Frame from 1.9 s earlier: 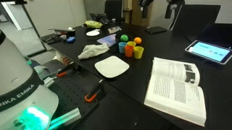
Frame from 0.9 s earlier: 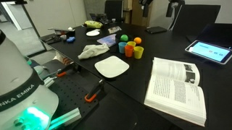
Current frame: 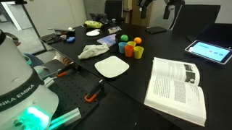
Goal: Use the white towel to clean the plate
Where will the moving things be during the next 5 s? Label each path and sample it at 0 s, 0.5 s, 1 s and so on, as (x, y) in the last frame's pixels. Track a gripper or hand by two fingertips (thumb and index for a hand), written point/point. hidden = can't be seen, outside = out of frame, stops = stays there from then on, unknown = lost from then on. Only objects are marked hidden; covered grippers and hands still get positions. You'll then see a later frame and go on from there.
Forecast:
white VR controller: (11, 38) (14, 33) (17, 28) (22, 25) (24, 21) (32, 19) (35, 16) (40, 14) (42, 15) (45, 19) (47, 21)
human hand: (14, 40)/(20, 43) (17, 35)/(25, 35) (19, 30)/(26, 30) (24, 27)/(30, 27) (26, 23)/(32, 23) (33, 21)/(39, 20) (37, 18)/(41, 17) (41, 15)/(45, 14) (43, 17)/(48, 15) (46, 21)/(50, 19) (48, 23)/(52, 21)
gripper: (166, 19)/(145, 19) (149, 27)/(131, 25) (132, 31)/(117, 27) (117, 37)/(103, 33) (106, 40)/(92, 37) (98, 44)/(85, 41) (94, 44)/(82, 42) (92, 42)/(80, 40) (92, 39)/(81, 37) (92, 42)/(82, 40) (95, 45)/(86, 43)

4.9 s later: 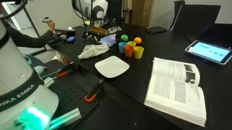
white VR controller: (47, 21) (45, 22) (41, 25) (35, 22) (30, 20) (33, 19) (36, 18) (37, 16) (38, 15) (40, 17) (41, 19)
human hand: (49, 22)/(52, 21) (47, 24)/(50, 21) (42, 26)/(45, 23) (37, 25)/(41, 22) (31, 23)/(36, 21) (34, 22)/(39, 20) (37, 21)/(41, 20) (38, 18)/(43, 17) (39, 18)/(44, 16) (41, 19)/(46, 18) (42, 21)/(46, 20)
gripper: (95, 44)/(85, 43) (97, 45)/(87, 44) (99, 43)/(90, 44) (104, 44)/(95, 46) (107, 50)/(98, 53) (100, 50)/(91, 54) (98, 50)/(88, 54) (94, 52)/(84, 55) (91, 49)/(82, 52) (93, 48)/(84, 51) (95, 50)/(86, 52)

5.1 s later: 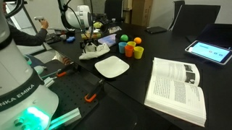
white towel: (94, 51) (94, 51) (94, 51) (94, 52) (94, 52) (94, 52) (94, 52) (94, 51) (96, 50) (104, 49) (114, 48)
white VR controller: (40, 20) (39, 21) (38, 21) (37, 18) (35, 14) (32, 10) (29, 5) hidden hidden (32, 12) hidden
human hand: (41, 22)/(45, 20) (40, 23)/(44, 21) (39, 23)/(43, 21) (38, 20)/(42, 19) (36, 16)/(40, 15) (33, 11)/(37, 10) (30, 6)/(34, 5) outside outside (33, 13)/(40, 15) outside
gripper: (96, 50)/(86, 53) (96, 51)/(86, 53) (94, 53)/(87, 54) (91, 54)/(90, 54) (91, 54)/(90, 54) (91, 54)/(90, 54) (91, 54)/(90, 54) (90, 53)/(90, 53) (90, 45)/(90, 45) (106, 37)/(106, 37) (126, 40)/(125, 40)

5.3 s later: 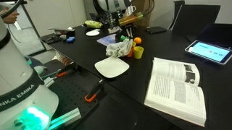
white towel: (119, 49) (119, 53) (119, 57) (119, 61) (118, 65) (119, 69) (120, 71) (116, 70) (114, 69) (117, 69) (118, 70)
white square plate: (112, 67) (112, 67) (112, 67) (112, 67) (112, 67) (112, 71) (111, 75) (108, 74) stops
white VR controller: hidden hidden (12, 27) (16, 30) (21, 32) (23, 29) (24, 23) (26, 15) (28, 17) (26, 18) (21, 19)
human hand: outside outside (13, 31)/(21, 31) (16, 33)/(24, 33) (22, 35)/(28, 35) (24, 32)/(30, 32) (25, 25)/(31, 25) (28, 17)/(33, 17) (30, 19)/(36, 19) (28, 21)/(35, 20) (22, 21)/(29, 20)
gripper: (131, 40)/(130, 41) (130, 46)/(129, 47) (119, 56)/(119, 56) (112, 63)/(111, 63) (104, 72)/(103, 72) (101, 73)/(101, 73) (99, 69)/(98, 69) (97, 62)/(96, 62) (98, 58)/(98, 58) (107, 55)/(106, 55) (113, 55)/(113, 55)

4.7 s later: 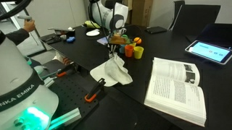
white towel: (118, 70) (118, 71) (118, 71) (118, 71) (118, 72) (119, 73) (121, 75) (119, 75) (119, 74) (121, 75) (124, 76)
white VR controller: (25, 19) (19, 19) (14, 19) (12, 20) (12, 22) (15, 29) (12, 31) (12, 30) (20, 25) (18, 26) (13, 28)
human hand: (27, 21)/(34, 21) (19, 21)/(26, 20) (14, 21)/(21, 21) (13, 22)/(21, 22) (13, 25)/(21, 26) (16, 32)/(23, 33) (13, 34)/(20, 34) (13, 33)/(20, 33) (22, 28)/(28, 28) (19, 29)/(25, 29) (14, 32)/(21, 32)
gripper: (111, 54)/(111, 54) (114, 55)/(113, 55) (108, 60)/(108, 60) (107, 61)/(106, 61) (107, 62)/(106, 62) (107, 65)/(107, 64) (106, 71)/(105, 71) (101, 75)/(101, 75) (100, 73)/(99, 73) (98, 70)/(98, 70) (107, 72)/(106, 72)

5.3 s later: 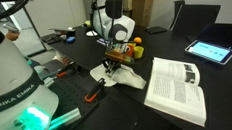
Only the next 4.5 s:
white towel: (126, 77) (123, 76) (118, 75) (117, 74) (120, 74) (124, 75) (121, 72) (115, 69) (108, 66) (105, 63)
white VR controller: (11, 29) (15, 27) (23, 25) (27, 27) (21, 30) (20, 18) (19, 11) (24, 7) (30, 1) (30, 1)
human hand: (12, 33)/(19, 33) (16, 31)/(22, 31) (25, 28)/(30, 28) (28, 29)/(34, 29) (23, 32)/(29, 32) (20, 20)/(26, 20) (20, 15)/(26, 15) (25, 9)/(30, 9) (31, 3)/(36, 3) (32, 1)/(37, 1)
gripper: (108, 73)/(107, 73) (102, 77)/(102, 77) (96, 75)/(95, 75) (97, 71)/(97, 71) (104, 68)/(104, 68) (111, 69)/(110, 69) (105, 60)/(105, 60) (92, 62)/(92, 62) (90, 56)/(90, 56) (90, 50)/(90, 50)

